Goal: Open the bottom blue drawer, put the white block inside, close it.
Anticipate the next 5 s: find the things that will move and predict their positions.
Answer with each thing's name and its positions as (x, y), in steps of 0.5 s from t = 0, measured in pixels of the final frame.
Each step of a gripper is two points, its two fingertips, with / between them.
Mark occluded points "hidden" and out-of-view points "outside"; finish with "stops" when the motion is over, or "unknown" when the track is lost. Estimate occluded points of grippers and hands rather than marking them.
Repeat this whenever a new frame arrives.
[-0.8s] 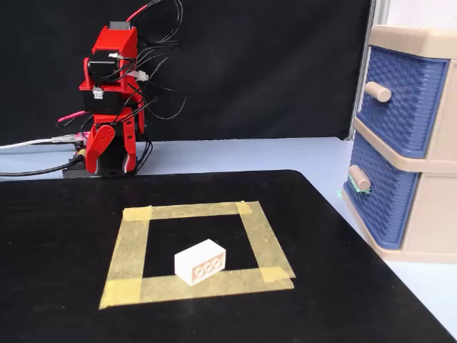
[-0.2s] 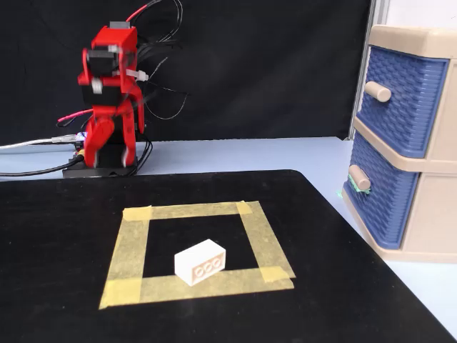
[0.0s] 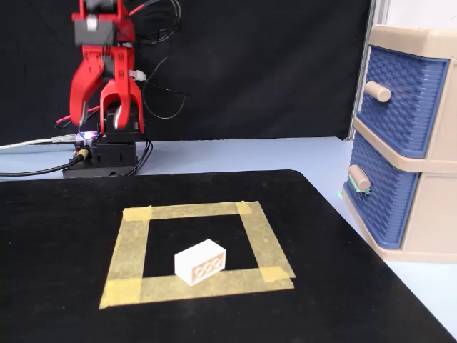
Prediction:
white block: (200, 262) (200, 262) (200, 262) (200, 262) (200, 262) (200, 262) (200, 262) (198, 261) (195, 259) (208, 226) (283, 64)
blue drawer with green-marked handle: (433, 185) (433, 185) (433, 185) (414, 185) (390, 184) (353, 183) (343, 182) stops
red robot gripper: (78, 125)/(119, 128) (271, 169)/(293, 141) (333, 194)/(343, 160) (330, 197)/(338, 166) (312, 194)/(319, 170) (272, 194)/(281, 169) (208, 139)/(235, 122) (191, 165)/(221, 159) (186, 215)/(216, 220) (197, 225)/(226, 235) (266, 81)/(301, 61)

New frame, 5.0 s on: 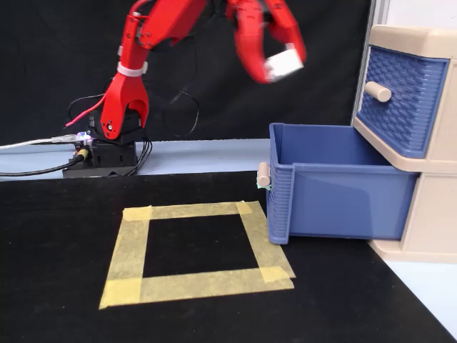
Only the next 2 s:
blue drawer with green-marked handle: (343, 182) (343, 182) (343, 182) (377, 183) (433, 185)
red robot gripper: (266, 81)/(301, 61) (242, 112)/(279, 100) (219, 144)/(257, 140) (243, 169)/(281, 164) (301, 189)/(336, 178)

